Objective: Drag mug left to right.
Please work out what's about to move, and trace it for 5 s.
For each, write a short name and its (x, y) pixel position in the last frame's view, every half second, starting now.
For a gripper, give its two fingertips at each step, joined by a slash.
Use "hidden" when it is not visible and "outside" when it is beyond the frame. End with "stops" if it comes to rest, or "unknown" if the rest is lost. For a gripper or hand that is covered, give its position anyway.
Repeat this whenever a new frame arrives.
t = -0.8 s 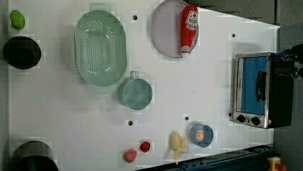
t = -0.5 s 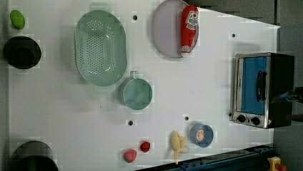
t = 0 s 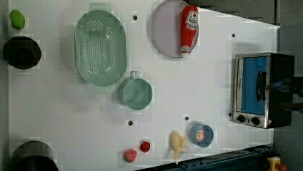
green mug: (136, 93) (136, 93) (136, 93) (136, 93) (137, 93) (138, 94) (144, 95) (156, 94) (166, 92) (174, 90) (184, 89)
black robot gripper: (266, 88)/(278, 106) (199, 98)/(205, 106) (154, 101)/(156, 102) (143, 99)/(146, 99) (141, 101)/(145, 101) (144, 99)/(147, 99) (151, 96)/(153, 96) (163, 92)/(166, 92) (173, 91)/(175, 91) (180, 90)/(182, 90) (190, 88)/(192, 88)

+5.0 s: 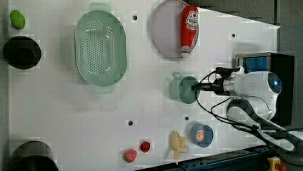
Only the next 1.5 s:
green mug: (185, 89) (200, 88) (203, 89) (206, 89)
black robot gripper: (191, 88)/(193, 88) (205, 90)/(207, 90) (211, 88)/(214, 88) (217, 86)/(220, 86)

